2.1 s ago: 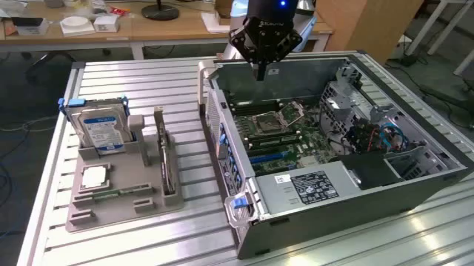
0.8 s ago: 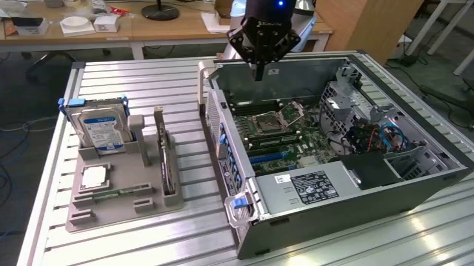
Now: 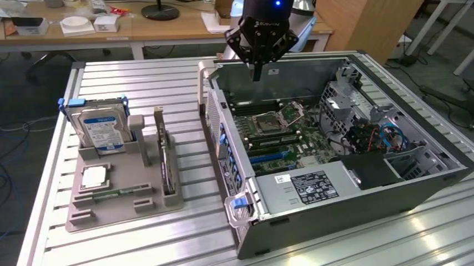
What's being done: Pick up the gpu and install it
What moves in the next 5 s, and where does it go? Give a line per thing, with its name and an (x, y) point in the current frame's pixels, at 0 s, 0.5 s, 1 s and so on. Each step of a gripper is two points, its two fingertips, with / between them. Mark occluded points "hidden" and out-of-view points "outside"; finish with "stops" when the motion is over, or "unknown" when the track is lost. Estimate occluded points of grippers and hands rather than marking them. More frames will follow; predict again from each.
gripper: (254, 80)/(254, 80) (253, 80)/(253, 80) (251, 80)/(251, 80) (249, 81)/(249, 81) (247, 81)/(247, 81) (245, 81)/(245, 81) (243, 81)/(243, 81) (242, 81)/(242, 81) (240, 81)/(240, 81) stops

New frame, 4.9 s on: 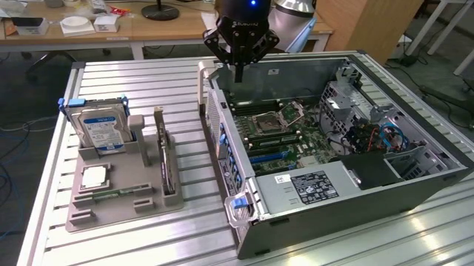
gripper: (237, 82)/(237, 82) (235, 82)/(235, 82) (233, 82)/(233, 82) (231, 82)/(231, 82) (229, 82)/(229, 83) (227, 83)/(227, 83) (224, 83)/(224, 83) (222, 83)/(222, 83) (220, 83)/(220, 83) (218, 84)/(218, 84) (216, 84)/(216, 84)

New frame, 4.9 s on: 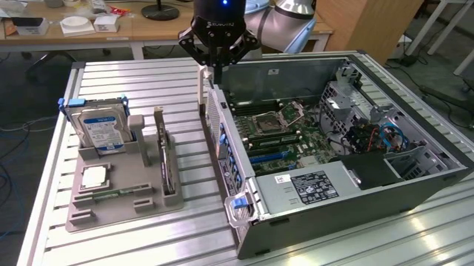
gripper: (216, 84)/(216, 84) (214, 84)/(214, 84) (212, 84)/(212, 84) (211, 84)/(210, 84) (209, 84)/(209, 84) (206, 85)/(206, 85) (204, 85)/(204, 85) (202, 85)/(202, 85) (199, 85)/(199, 85) (197, 85)/(197, 85) (195, 86)/(194, 86)

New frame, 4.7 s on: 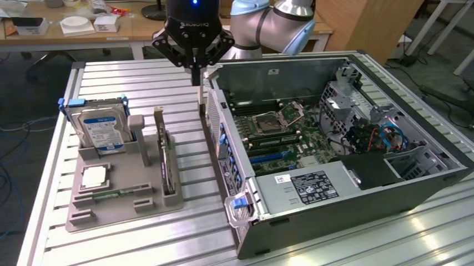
gripper: (196, 86)/(196, 86) (194, 86)/(193, 86) (191, 86)/(191, 86) (189, 86)/(189, 86) (187, 86)/(187, 86) (184, 87)/(184, 87) (182, 87)/(182, 87) (180, 87)/(179, 87) (177, 87)/(177, 87) (175, 88)/(175, 88) (172, 88)/(172, 88)

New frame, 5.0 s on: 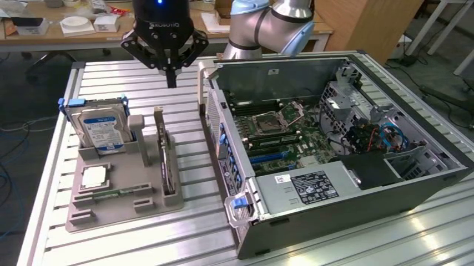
gripper: (172, 88)/(172, 88) (170, 88)/(170, 88) (168, 88)/(168, 88) (165, 88)/(165, 89) (163, 89)/(163, 89) (161, 89)/(161, 89) (159, 89)/(159, 89) (156, 89)/(156, 89) stops

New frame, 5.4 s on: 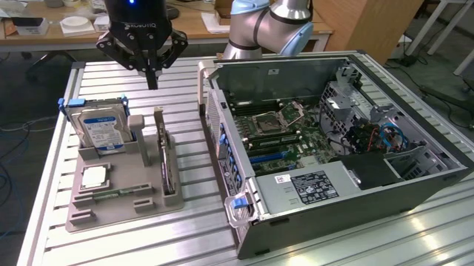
gripper: (154, 90)/(154, 90) (156, 90)/(152, 90) (162, 89)/(146, 90) (167, 88)/(140, 90) (167, 87)/(138, 90) (167, 88)/(137, 91) (167, 91)/(138, 94) (167, 93)/(138, 95) (166, 94)/(137, 97) (167, 96)/(138, 99) (167, 100)/(138, 103)

